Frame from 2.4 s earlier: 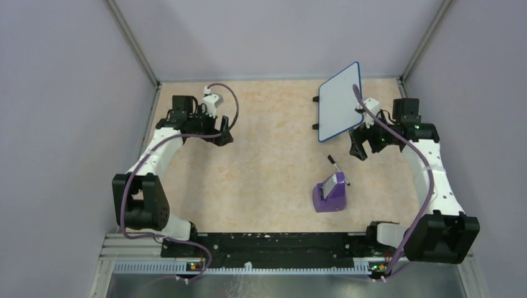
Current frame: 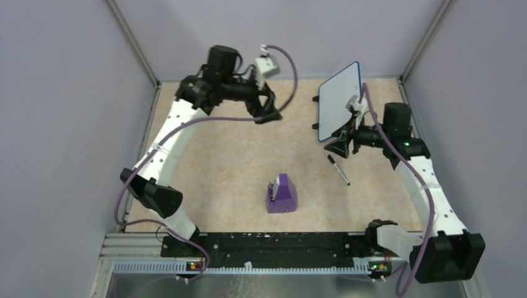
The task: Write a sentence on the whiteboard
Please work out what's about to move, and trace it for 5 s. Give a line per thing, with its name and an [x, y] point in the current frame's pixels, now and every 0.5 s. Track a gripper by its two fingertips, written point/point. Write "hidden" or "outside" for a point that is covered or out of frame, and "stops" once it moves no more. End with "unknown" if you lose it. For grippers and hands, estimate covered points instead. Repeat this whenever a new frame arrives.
purple metronome: [282, 195] [280, 194] [250, 179] [219, 163] [189, 147] [182, 141] stops
blue-framed whiteboard: [340, 102] [340, 102] [340, 102] [340, 102] [340, 102] [340, 102] [340, 102] [340, 102] [340, 102] [347, 105] [360, 107]
robot's left gripper: [273, 96]/[282, 117] [311, 183]/[303, 207] [293, 193]/[282, 213] [242, 159]/[236, 179] [207, 144]/[202, 163] [203, 128]/[204, 148] [223, 115]/[233, 135] [226, 118]/[239, 134] [227, 119]/[240, 135] stops
robot's right gripper: [325, 146]/[332, 135] [361, 118]/[372, 115] [360, 119]/[370, 116] [359, 119]/[370, 116] [357, 123]/[368, 120] [338, 115]/[352, 111] [298, 107]/[309, 102] [302, 115]/[306, 113] [305, 118]/[307, 118] [313, 131]/[315, 130] [340, 143]/[342, 142]

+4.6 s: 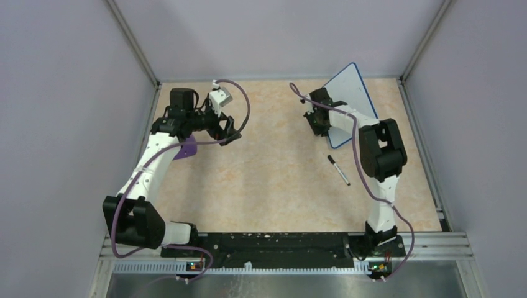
blue-framed whiteboard: [348, 105] [363, 107] [375, 104] [375, 104] [370, 102] [365, 100] [339, 101] [306, 111] [294, 126] [288, 142] [282, 155]
robot's right gripper: [317, 134]/[318, 133] [346, 143]/[348, 143] [376, 143]/[380, 143] [372, 136]/[383, 135] [372, 139]/[381, 139] [376, 136]/[379, 136] [356, 129]/[359, 129] [320, 133]/[322, 133] [314, 149]/[316, 148] [316, 164]/[318, 163] [311, 176]/[313, 175]

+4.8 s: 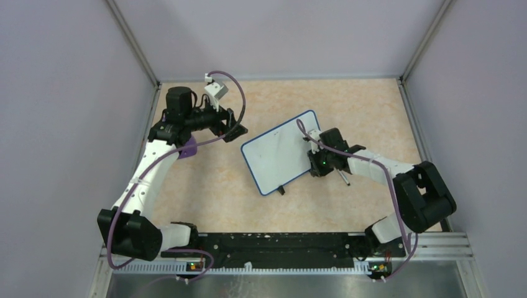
white marker pen: [339, 170] [339, 170] [339, 170] [339, 170] [339, 170] [337, 170] [323, 167] [309, 164] [301, 168] [298, 171] [292, 158]
black marker cap: hidden hidden hidden hidden [331, 159] hidden hidden hidden [284, 161] [281, 165] [276, 154]
robot's left gripper: [233, 116]/[247, 129] [233, 116]/[247, 129] [234, 116]/[248, 129] [235, 115]/[248, 128] [235, 115]/[249, 127] [235, 115]/[249, 127] [230, 105]/[247, 115] [251, 107]/[258, 127] [285, 147]/[279, 174] [284, 163]/[280, 175] [278, 163]/[277, 165]
robot's right gripper: [312, 173]/[314, 171] [309, 181]/[313, 177] [306, 188]/[312, 180] [329, 178]/[337, 170] [340, 179]/[344, 176] [343, 174]/[344, 173] [345, 149]/[346, 149] [325, 139]/[325, 138] [305, 172]/[305, 171] [301, 180]/[301, 180] [301, 173]/[301, 163]

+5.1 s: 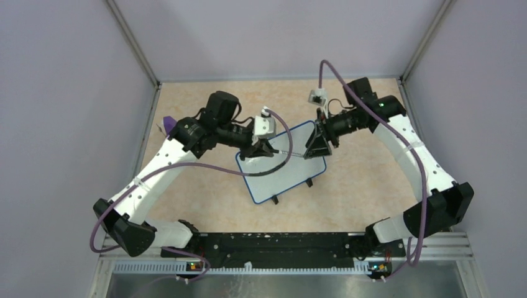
white marker pen: [291, 154] [288, 137] [289, 128] stops
black marker cap: [274, 151] [272, 136] [272, 128] stops
robot's left gripper: [274, 152]/[274, 154] [272, 133]/[272, 135] [273, 130]/[273, 131] [275, 129]/[275, 130] stops
robot's right gripper: [303, 156]/[305, 147] [302, 132]/[304, 115] [294, 131]/[293, 125] [289, 133]/[289, 128] stops

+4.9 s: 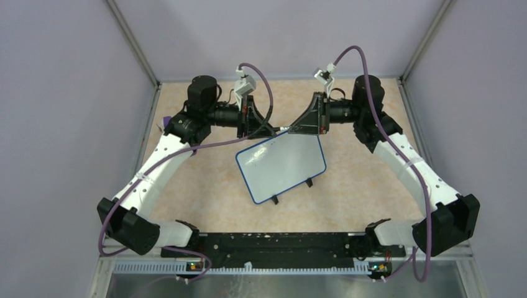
white marker pen: [292, 128] [291, 130] [290, 128] [291, 129] [291, 130] [291, 130] [302, 120] [312, 111] [314, 116] [315, 120] [315, 120]
black marker cap: [276, 129] [275, 130] [273, 128] [274, 130] [275, 130] [275, 130] [259, 124] [236, 121] [212, 149] [203, 167] [202, 170]
robot's left gripper: [277, 132]/[277, 133] [275, 132]/[275, 133] [273, 131]/[273, 132] [276, 132]/[276, 134] [276, 133]/[276, 134] [276, 134]/[276, 135] [265, 128]/[265, 130] [237, 119]/[238, 120] [211, 154]/[212, 154] [202, 168]/[204, 168] [202, 169]/[204, 171]
robot's right gripper: [287, 130]/[287, 129] [288, 130]/[288, 129] [289, 130]/[289, 127] [287, 131]/[287, 128] [287, 129]/[287, 128] [287, 129]/[287, 129] [300, 119]/[300, 118] [315, 110]/[315, 110] [316, 115]/[317, 115] [317, 119]/[317, 119] [317, 120]/[317, 119]

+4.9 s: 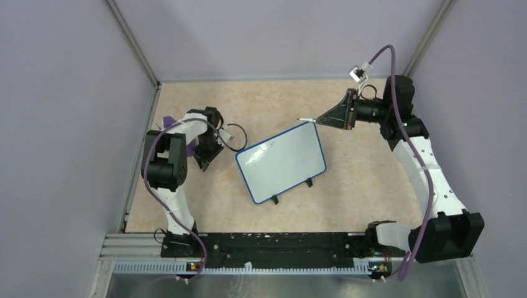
blue-framed whiteboard: [281, 162] [281, 162] [281, 162] [281, 162] [281, 162] [281, 162] [281, 162] [284, 166] [285, 168] stops
white marker pen: [315, 120] [315, 120] [316, 120] [308, 133] [300, 142] [292, 148] [283, 155] [276, 161] [273, 162] [271, 161] [268, 159]
robot's left gripper: [202, 168]/[204, 170] [201, 164]/[210, 170] [204, 135]/[221, 144] [217, 112]/[231, 123] [241, 131]/[249, 141] [253, 142]/[257, 149] [262, 147]/[263, 148] [268, 147]/[268, 147] [259, 145]/[261, 147] [253, 154]/[253, 154] [252, 156]/[253, 156]
robot's right gripper: [317, 119]/[317, 119] [317, 120]/[317, 119] [317, 119]/[318, 119] [310, 133]/[311, 132] [298, 141]/[299, 140] [292, 144]/[292, 143] [282, 154]/[283, 152] [273, 164]/[273, 162] [273, 160]/[274, 158] [270, 162]/[270, 160] [266, 158]/[266, 156]

